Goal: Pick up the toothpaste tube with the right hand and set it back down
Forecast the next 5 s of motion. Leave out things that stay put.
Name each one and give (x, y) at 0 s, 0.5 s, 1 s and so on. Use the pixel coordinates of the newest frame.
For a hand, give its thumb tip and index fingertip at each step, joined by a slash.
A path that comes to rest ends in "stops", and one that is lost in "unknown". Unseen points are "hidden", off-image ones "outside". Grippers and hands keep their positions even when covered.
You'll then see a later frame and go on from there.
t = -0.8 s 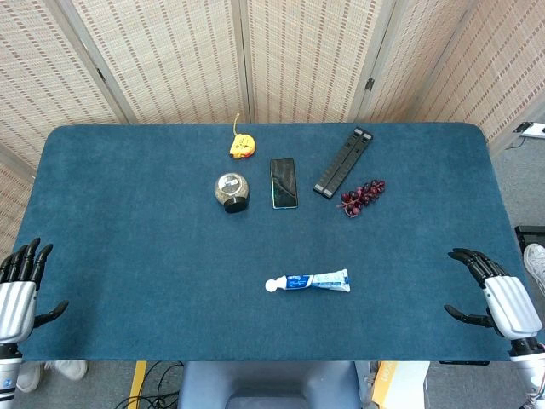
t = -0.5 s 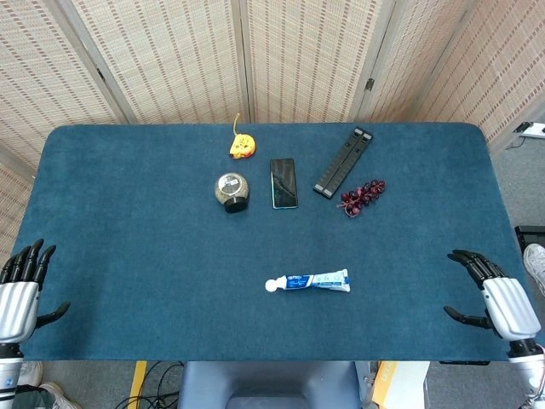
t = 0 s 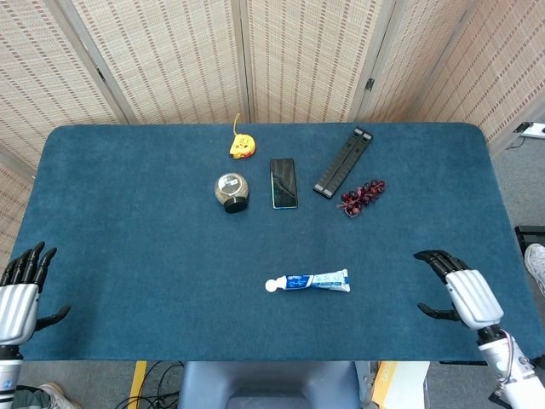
blue and white toothpaste tube: (310, 281) (310, 281) (310, 281) (310, 281) (310, 281) (307, 279) (291, 278) (267, 277) (246, 275) (227, 272) (224, 272)
left robot hand: (70, 306)/(56, 249) (66, 310)/(50, 252) (60, 312)/(43, 255) (54, 314)/(36, 257) (52, 314)/(34, 258) (61, 307)/(43, 249) (88, 288)/(74, 226) (119, 274)/(104, 209) (143, 269)/(131, 202) (167, 272)/(160, 204) (175, 275)/(172, 205)
right robot hand: (418, 305)/(414, 256) (359, 299)/(343, 256) (331, 297)/(316, 262) (314, 293)/(302, 268) (311, 289)/(301, 271) (307, 285)/(300, 270) (292, 285)/(288, 268) (270, 285)/(267, 267) (250, 284)/(246, 265) (231, 279)/(227, 263) (227, 279)/(223, 263)

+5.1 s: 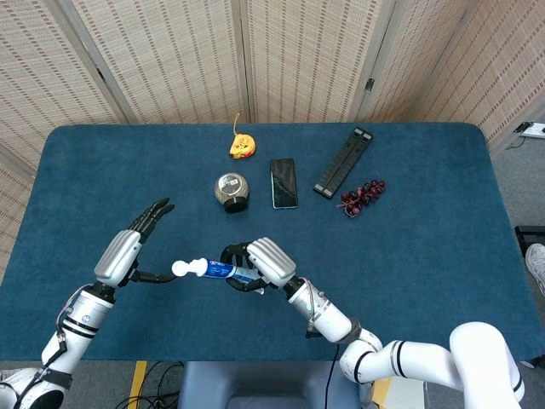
blue and white toothpaste tube: (223, 272) (223, 275) (227, 274) (221, 273) (209, 275) (206, 277) (207, 278) (209, 280) (214, 277) (250, 273) (259, 273)
left robot hand: (176, 275)/(175, 205) (182, 272)/(178, 204) (178, 264)/(170, 196) (164, 254)/(173, 196) (175, 260)/(196, 208) (193, 270)/(210, 216) (199, 274)/(216, 219) (201, 274)/(219, 223) (193, 269)/(208, 218) (158, 251)/(166, 203) (150, 251)/(150, 202)
right robot hand: (227, 279)/(222, 262) (224, 283)/(220, 266) (228, 282)/(224, 265) (222, 281)/(218, 263) (208, 284)/(204, 265) (203, 285)/(199, 266) (201, 285)/(198, 266) (202, 286)/(198, 267) (210, 283)/(206, 265) (250, 277)/(243, 262) (267, 272)/(251, 241)

